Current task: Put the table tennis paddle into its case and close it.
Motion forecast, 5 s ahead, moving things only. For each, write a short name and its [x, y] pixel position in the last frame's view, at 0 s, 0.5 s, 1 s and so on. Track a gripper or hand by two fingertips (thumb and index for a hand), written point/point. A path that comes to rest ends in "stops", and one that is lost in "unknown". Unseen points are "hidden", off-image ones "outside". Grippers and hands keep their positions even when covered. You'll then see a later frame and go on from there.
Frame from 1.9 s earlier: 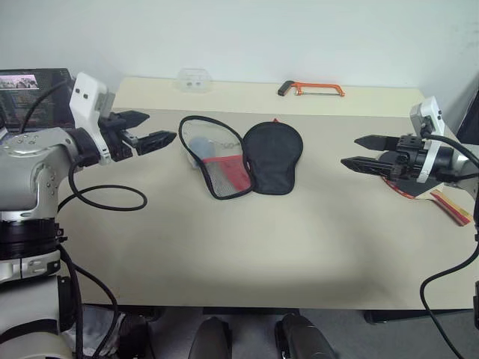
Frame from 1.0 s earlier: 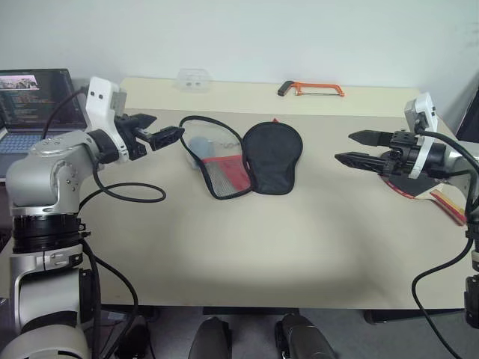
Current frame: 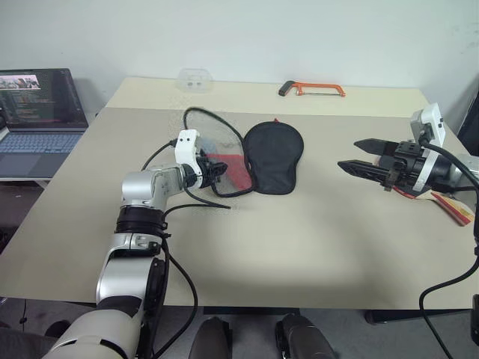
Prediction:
red and black paddle case: [246, 154] [262, 155] [280, 155] [272, 163] [278, 170] [284, 175] [281, 176] [278, 177] [276, 178] [272, 178] [271, 178]
blue and white plush keychain: [201, 150] [211, 146] [222, 145] [224, 144] [224, 144] [224, 144] [224, 144] [224, 144] [224, 144] [221, 146] [220, 146]
left gripper: [217, 165]/[228, 166] [241, 168]/[248, 171] [264, 171]/[269, 173] [252, 180]/[258, 182] [257, 186]/[262, 189] [257, 189]/[264, 191] [235, 173]/[249, 178] [214, 157]/[233, 164] [204, 149]/[226, 160] [213, 149]/[233, 162] [215, 149]/[234, 162]
right gripper: [353, 143]/[337, 163] [354, 144]/[338, 163] [359, 144]/[342, 163] [362, 144]/[344, 163] [362, 144]/[344, 163] [366, 143]/[347, 162] [379, 142]/[358, 157] [393, 141]/[368, 152] [445, 135]/[414, 161] [467, 187]/[439, 201] [458, 199]/[431, 212]
human hand on the left: outside outside outside outside outside outside outside outside outside [0, 179]/[32, 215] [63, 172]/[122, 214]

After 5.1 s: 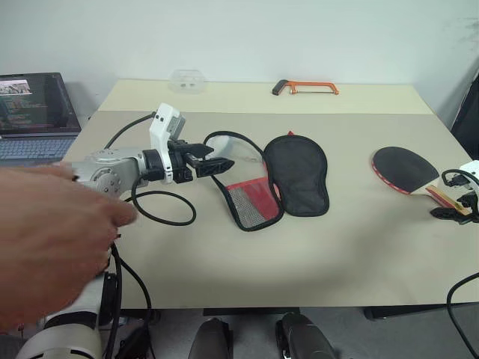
table tennis paddle: [416, 180] [417, 180] [418, 178] [421, 174] [426, 167] [424, 167] [424, 167] [424, 167] [428, 167] [443, 167] [436, 168]
left gripper: [215, 150]/[234, 162] [212, 148]/[232, 162] [210, 146]/[232, 160] [213, 147]/[234, 160] [225, 148]/[245, 161] [231, 148]/[250, 161] [225, 150]/[245, 162] [219, 150]/[240, 162] stops
right gripper: [457, 200]/[430, 212] [458, 198]/[434, 211] [450, 191]/[436, 214] [456, 177]/[442, 204] [478, 149]/[469, 168] [477, 148]/[467, 173] [465, 153]/[449, 186] [455, 156]/[427, 187] [458, 169]/[434, 200] [466, 163]/[442, 196] [465, 162]/[439, 197]
human hand on the left: [73, 171]/[135, 214] [126, 179]/[169, 221] [128, 182]/[163, 221] [85, 174]/[129, 223] outside outside [23, 140]/[113, 194] [105, 147]/[162, 206] [153, 162]/[178, 219] [119, 165]/[149, 221] [0, 183]/[58, 233]

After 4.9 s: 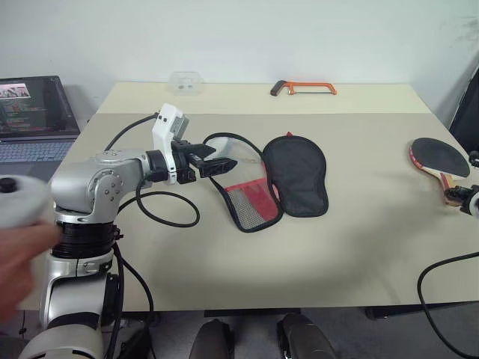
table tennis paddle: [441, 165] [417, 181] [411, 184] [412, 180] [414, 176] [405, 173] [405, 147] [358, 128] [326, 139] [307, 153] [294, 160]
left gripper: [217, 150]/[238, 162] [224, 151]/[244, 163] [229, 151]/[249, 163] [226, 151]/[246, 163] [222, 151]/[242, 164] [221, 148]/[242, 161] [224, 144]/[245, 157] [227, 148]/[247, 162] [224, 150]/[244, 164] stops
right gripper: [469, 157]/[444, 192] [449, 183]/[421, 217] [430, 190]/[400, 223] [424, 172]/[401, 207] [418, 154]/[401, 191] [412, 173]/[396, 187] [412, 163]/[397, 166] [368, 148]/[353, 150] [338, 158]/[323, 160] [319, 170]/[304, 172] [307, 178]/[292, 180]

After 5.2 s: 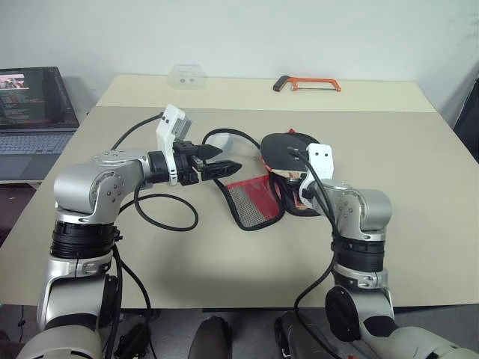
table tennis paddle: [288, 162] [293, 161] [296, 162] [298, 163] [301, 165] stops
red and black paddle case: [271, 178] [271, 178] [271, 178] [271, 178] [271, 178] [271, 178] [275, 176] [289, 171] [301, 167] stops
left gripper: [223, 151]/[242, 165] [223, 150]/[242, 165] [222, 150]/[241, 165] [222, 150]/[241, 165] [216, 150]/[236, 164] [201, 154]/[220, 170] [213, 175]/[230, 186] [233, 184]/[253, 167] [279, 176]/[296, 150] [289, 181]/[300, 158] [290, 174]/[303, 149]
right gripper: [302, 180]/[287, 182] [304, 179]/[290, 181] [306, 181]/[291, 183] [309, 181]/[294, 184] [314, 181]/[297, 184] [315, 179]/[293, 180] [309, 178]/[282, 176] [330, 168]/[303, 171] [354, 129]/[329, 127] [363, 110]/[340, 105] [360, 113]/[336, 109]

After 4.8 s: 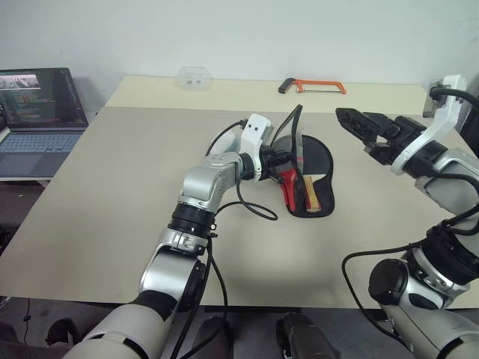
left gripper: [281, 180]/[296, 155] [300, 167]/[311, 143] [293, 153]/[309, 143] [266, 120]/[282, 137] [222, 132]/[242, 144] [204, 131]/[225, 138] [205, 128]/[227, 135] [207, 125]/[229, 133] [222, 137]/[240, 149] [237, 153]/[251, 170] [239, 160]/[251, 178]
right gripper: [359, 114]/[336, 109] [361, 112]/[336, 109] [364, 118]/[341, 117] [368, 134]/[352, 133] [325, 153]/[310, 153] [311, 146]/[303, 147] [310, 142]/[302, 143] [309, 138]/[301, 139] [329, 149]/[320, 150] [333, 172]/[324, 175] [322, 184]/[314, 187]

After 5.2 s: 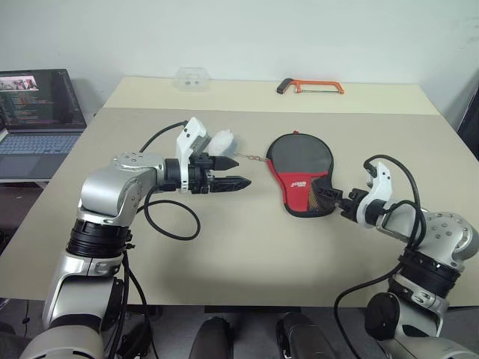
table tennis paddle: [302, 167] [302, 167] [302, 167] [305, 171] [313, 194] [309, 215] stops
red and black paddle case: [302, 172] [300, 173] [300, 173] [304, 177] [312, 199] [309, 222] stops
blue and white plush keychain: [223, 146] [223, 146] [223, 146] [226, 147] [241, 153] [247, 161] stops
left gripper: [239, 164]/[251, 182] [238, 164]/[251, 182] [237, 164]/[250, 181] [238, 163]/[251, 181] [242, 164]/[254, 182] [246, 162]/[258, 181] [246, 160]/[258, 179] [245, 156]/[258, 173] [238, 138]/[255, 150] [239, 138]/[259, 147] [239, 156]/[254, 167]
right gripper: [322, 188]/[315, 191] [313, 189]/[307, 193] [320, 192]/[315, 200] [323, 199]/[319, 206] [331, 232]/[327, 238] [326, 258]/[322, 265] [336, 244]/[327, 251] [360, 203]/[342, 212] [305, 175]/[295, 177] [288, 187]/[275, 192] [287, 188]/[274, 194]

